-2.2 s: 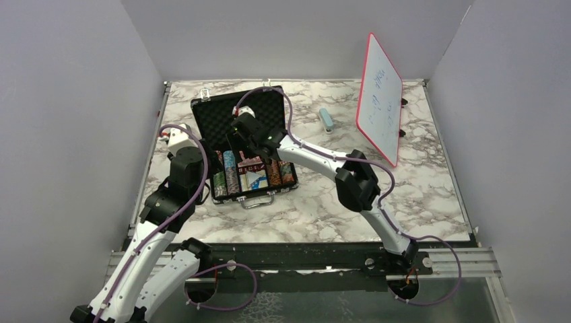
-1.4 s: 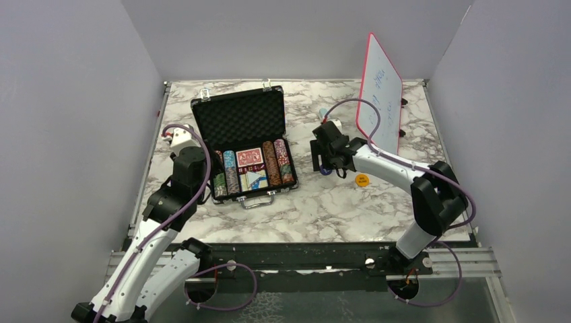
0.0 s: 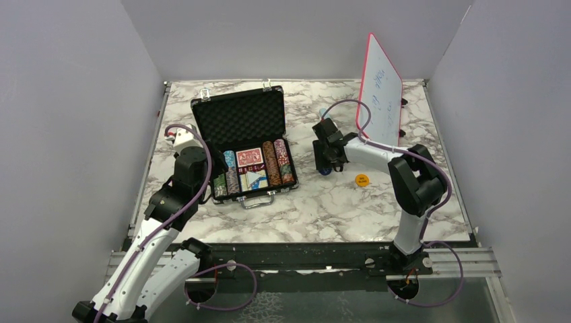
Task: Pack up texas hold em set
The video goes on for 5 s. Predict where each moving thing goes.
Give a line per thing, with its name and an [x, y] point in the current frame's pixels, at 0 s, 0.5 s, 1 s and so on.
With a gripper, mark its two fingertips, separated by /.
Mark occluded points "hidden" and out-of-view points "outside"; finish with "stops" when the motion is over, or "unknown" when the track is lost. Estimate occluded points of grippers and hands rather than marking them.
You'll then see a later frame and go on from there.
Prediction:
blue round button: [326, 170] [300, 165] [270, 160] [252, 159] stops
robot's right gripper: [320, 167]/[331, 166] [310, 162]/[323, 160] [258, 156]/[271, 153] [245, 158]/[256, 154] [251, 160]/[270, 152] [311, 163]/[336, 161] [348, 174]/[370, 184] [354, 175]/[366, 181] [339, 179]/[350, 181] [298, 169]/[311, 168] [261, 180]/[273, 175]

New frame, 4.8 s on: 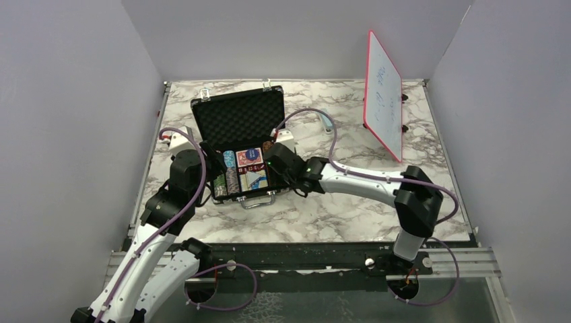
black poker case: [244, 146] [244, 146] [244, 146] [244, 146] [246, 150] [248, 156] [252, 169] stops
robot's left gripper: [207, 160]/[221, 154] [205, 160]/[220, 154] [205, 154]/[222, 148] [232, 100]/[256, 104] [248, 89]/[268, 98] [253, 119]/[271, 130] [260, 161]/[273, 169] [256, 181]/[262, 182] [252, 184]/[254, 183] stops
robot's right gripper: [272, 174]/[284, 171] [249, 181]/[261, 175] [248, 182]/[265, 174] [278, 181]/[297, 175] [295, 184]/[315, 181] [298, 171]/[318, 168] [300, 185]/[315, 181] [290, 198]/[297, 195] [283, 195]/[291, 192] [283, 195]/[290, 192] [282, 189]/[283, 188]

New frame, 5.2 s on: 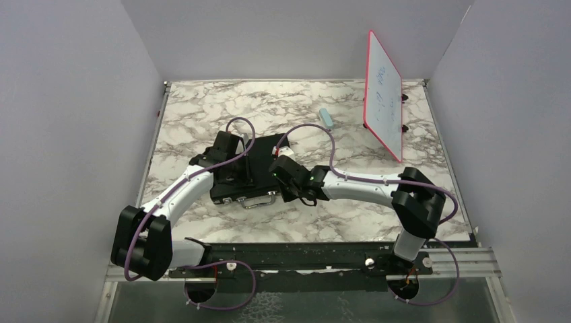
robot's left gripper: [254, 183]/[254, 183] [253, 183]/[254, 183] [222, 171]/[232, 167] [211, 188]/[219, 183] [212, 188]/[214, 186] [212, 187]/[214, 186] [213, 185]/[214, 184] [213, 185]/[215, 183] [213, 185]/[215, 183] [214, 170]/[221, 167] [173, 134]/[201, 132]
robot's right gripper: [284, 194]/[284, 194] [286, 194]/[286, 194] [254, 200]/[260, 198] [229, 207]/[235, 206] [225, 204]/[229, 203] [225, 204]/[225, 204] [223, 201]/[223, 201] [228, 204]/[228, 203] [235, 214]/[235, 214] [254, 196]/[261, 194] [323, 165]/[349, 158]

